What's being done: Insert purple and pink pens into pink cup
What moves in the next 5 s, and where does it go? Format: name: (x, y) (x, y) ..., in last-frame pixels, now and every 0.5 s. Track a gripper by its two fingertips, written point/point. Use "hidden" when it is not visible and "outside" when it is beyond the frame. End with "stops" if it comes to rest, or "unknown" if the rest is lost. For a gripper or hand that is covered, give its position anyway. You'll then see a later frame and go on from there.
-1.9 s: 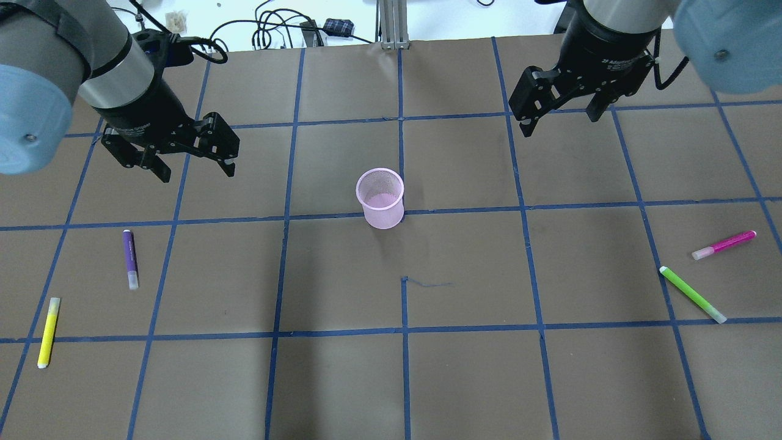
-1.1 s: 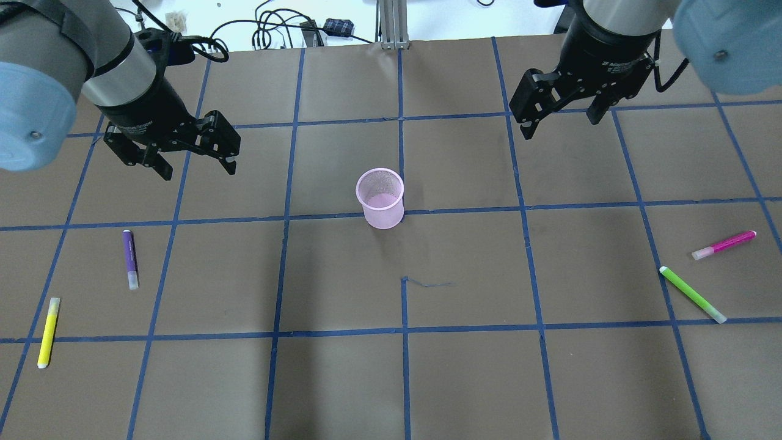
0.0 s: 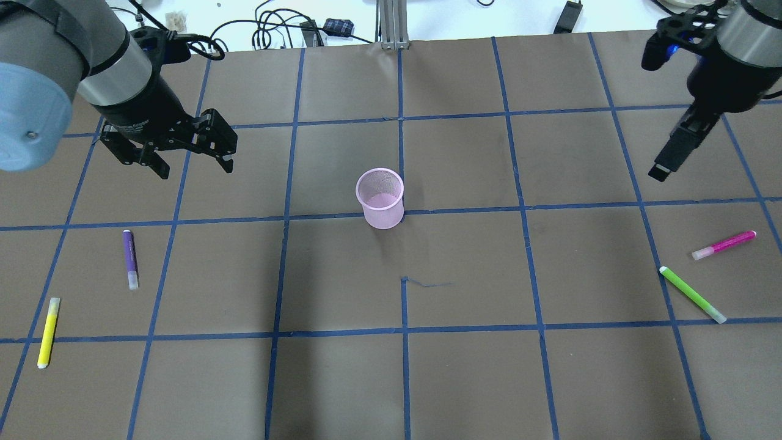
robot's left gripper: (171, 174)/(229, 168) (170, 173)/(228, 167) (170, 175)/(229, 169) (171, 175)/(229, 169) (172, 175)/(230, 169) (172, 174)/(230, 168) (172, 174)/(230, 168) (169, 173)/(227, 166) (159, 167)/(218, 159) (150, 167)/(209, 158) (63, 184)/(116, 171)
robot's right gripper: (655, 176)/(682, 141) (747, 199)/(753, 158) outside/(780, 187) (781, 239)/(747, 200) (765, 248)/(728, 213) (763, 257)/(731, 221) (758, 258)/(730, 225) (750, 255)/(731, 231) (747, 253)/(731, 234) (745, 251)/(732, 236) (744, 245)/(738, 238)

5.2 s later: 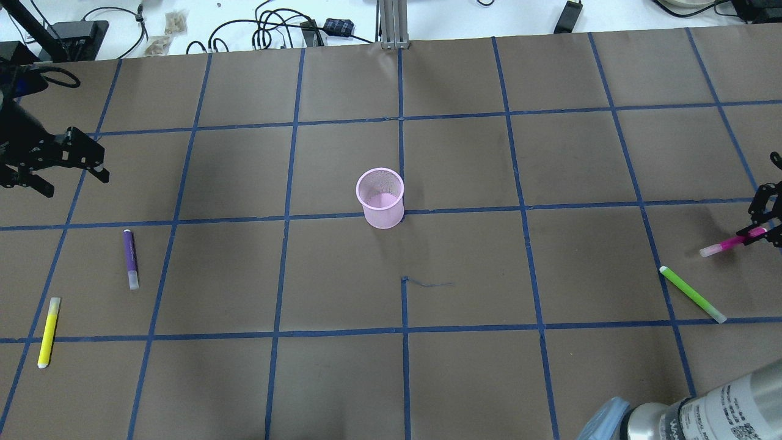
pink pen: (733, 242) (727, 201) (646, 162) (530, 154) (473, 153) hidden hidden hidden hidden (386, 194) (386, 194)
purple pen: (131, 259) (131, 259) (131, 259) (131, 259) (130, 258) (128, 257) (134, 240) (146, 211) (158, 183) (203, 154) (270, 146)
robot's left gripper: (54, 193)/(105, 179) (71, 220)/(115, 205) (94, 233)/(134, 218) (105, 238)/(141, 225) (116, 239)/(140, 231) (125, 237)/(132, 234) (112, 216)/(119, 214) (132, 168)/(140, 167) (151, 149)/(159, 147) (185, 128)/(193, 126) (266, 100)/(274, 97)
robot's right gripper: (748, 242)/(743, 235) (746, 208)/(742, 200) (668, 161)/(665, 152) (551, 155)/(549, 146) (461, 145)/(459, 135) (409, 158)/(407, 149) (407, 170)/(405, 161) (409, 180)/(407, 168) (416, 187)/(407, 140) (477, 147)/(478, 92) (556, 120)/(571, 57)

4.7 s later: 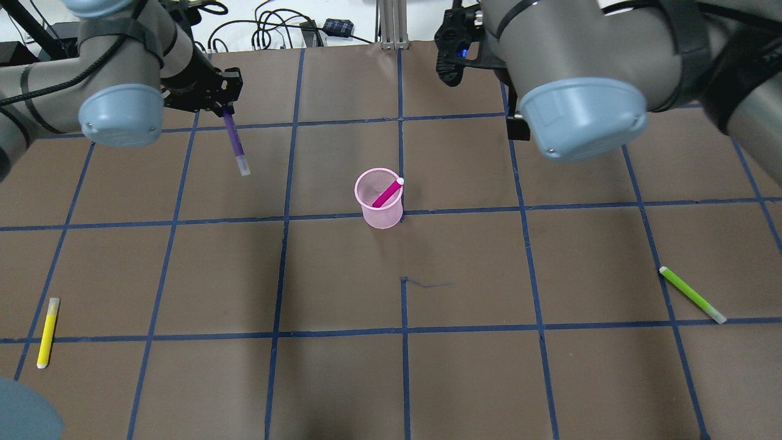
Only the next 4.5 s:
purple pen: (236, 141) (303, 152) (364, 162) (365, 172) (367, 181) (370, 186) stops
robot's left gripper: (223, 111)/(231, 109) (309, 107)/(317, 103) (347, 133)/(355, 129) (348, 137)/(356, 133) (349, 153)/(356, 150) (347, 154)/(360, 149) (327, 149)/(369, 131) (288, 147)/(335, 132) (215, 157)/(269, 151) (170, 172)/(229, 171)
robot's right gripper: (523, 128)/(532, 70) (572, 118)/(590, 51) (576, 113)/(601, 43) (537, 118)/(588, 65) (524, 124)/(590, 91) (535, 103)/(604, 81) (545, 95)/(612, 86) (535, 95)/(604, 98) (537, 111)/(607, 111) (537, 116)/(607, 111)

